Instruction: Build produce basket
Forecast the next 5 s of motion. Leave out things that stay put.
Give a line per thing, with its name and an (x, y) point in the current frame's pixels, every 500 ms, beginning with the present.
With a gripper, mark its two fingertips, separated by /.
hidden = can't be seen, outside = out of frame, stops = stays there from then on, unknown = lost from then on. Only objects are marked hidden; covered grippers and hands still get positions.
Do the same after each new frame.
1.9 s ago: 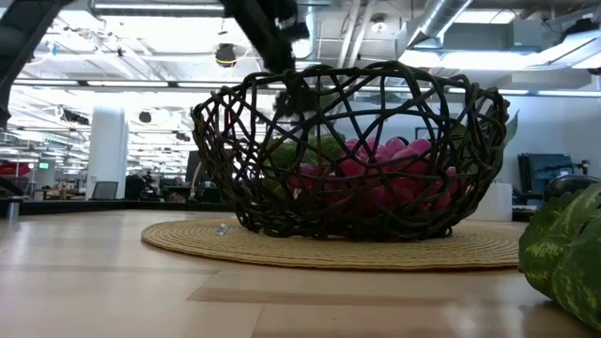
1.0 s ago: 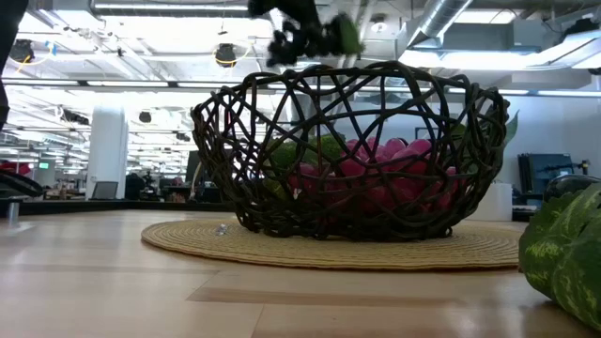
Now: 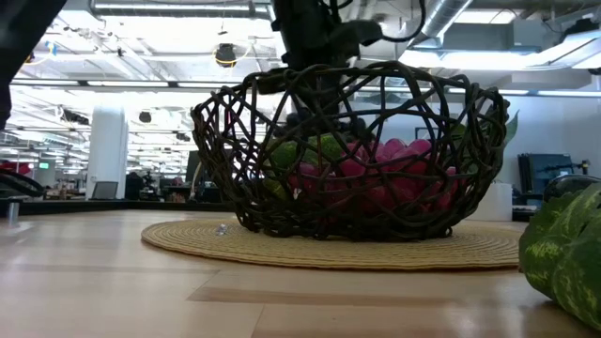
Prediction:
dark grape bunch with leaf: (327, 131) (329, 150) (330, 153) hidden hidden hidden hidden hidden hidden hidden hidden
robot's left gripper: (331, 127)/(331, 127) (334, 140)/(334, 140) (343, 141)/(349, 139) (353, 106)/(366, 98) (279, 65)/(287, 66) (253, 41)/(260, 42) (227, 27)/(233, 28) (184, 52)/(190, 54) (185, 55)/(193, 55) (190, 53)/(198, 53) (190, 53)/(198, 53)
robot's right gripper: outside outside outside outside outside (432, 17)/(441, 19) (433, 45)/(442, 48) (395, 122)/(405, 129) (394, 145)/(408, 153) (394, 159)/(410, 167) (384, 182)/(399, 189)

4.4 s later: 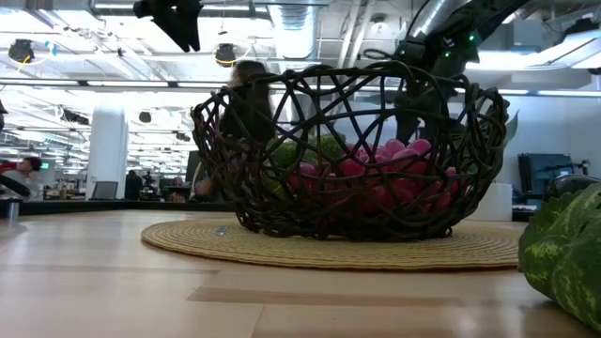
dark grape bunch with leaf: hidden hidden hidden hidden hidden hidden hidden hidden (386, 29) (355, 64) (333, 97)
robot's right gripper: (394, 152)/(410, 160) (386, 180)/(402, 187) (387, 188)/(402, 193) (402, 193)/(417, 196) (397, 192)/(412, 194) (401, 214)/(416, 214) (410, 200)/(411, 200) (389, 87)/(390, 87) outside (411, 31)/(411, 31) (347, 87)/(347, 87)

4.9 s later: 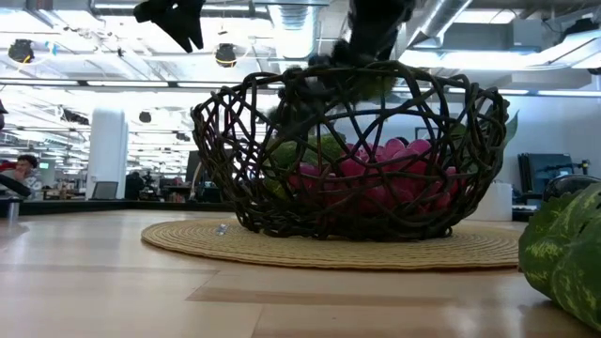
dark grape bunch with leaf: (331, 92) (343, 115) (361, 141) stops
black grape bunch with broad leaves: (575, 246) (575, 246) (575, 246) (575, 246) (575, 246) (575, 246) (575, 246) (575, 246) (573, 245) (562, 238) (551, 232)
robot's left gripper: (193, 54)/(201, 51) (192, 52)/(200, 49) (195, 49)/(201, 45) (198, 39)/(201, 32) (230, 6)/outside outside outside outside outside outside outside
robot's right gripper: (350, 71)/(350, 71) (328, 125)/(329, 126) (324, 88)/(330, 103) outside outside outside outside outside outside outside outside

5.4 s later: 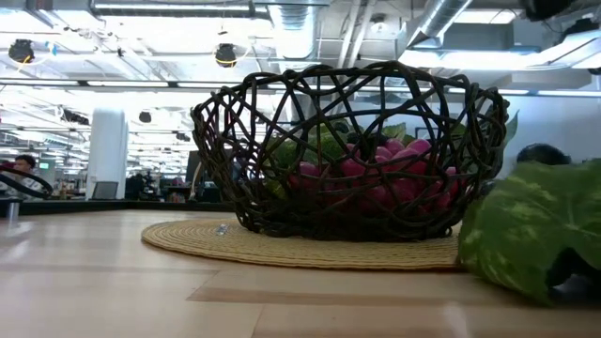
black grape bunch with broad leaves: (543, 227) (520, 102) (502, 2) hidden hidden hidden hidden (404, 211) (385, 219) (380, 221) (380, 221)

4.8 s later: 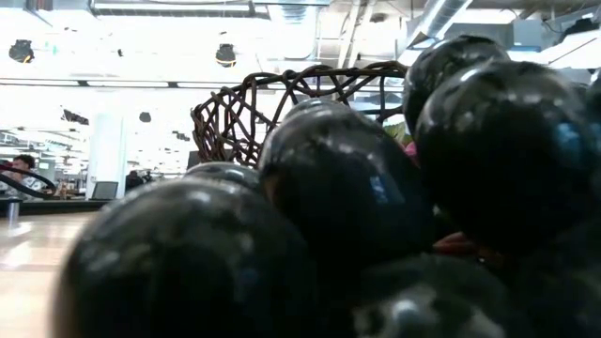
black grape bunch with broad leaves: (380, 221) (380, 221) (380, 221) (333, 205) (330, 208) (338, 126) (345, 13) hidden hidden hidden hidden
robot's right gripper: outside outside/(571, 22) outside outside outside outside outside outside outside outside outside

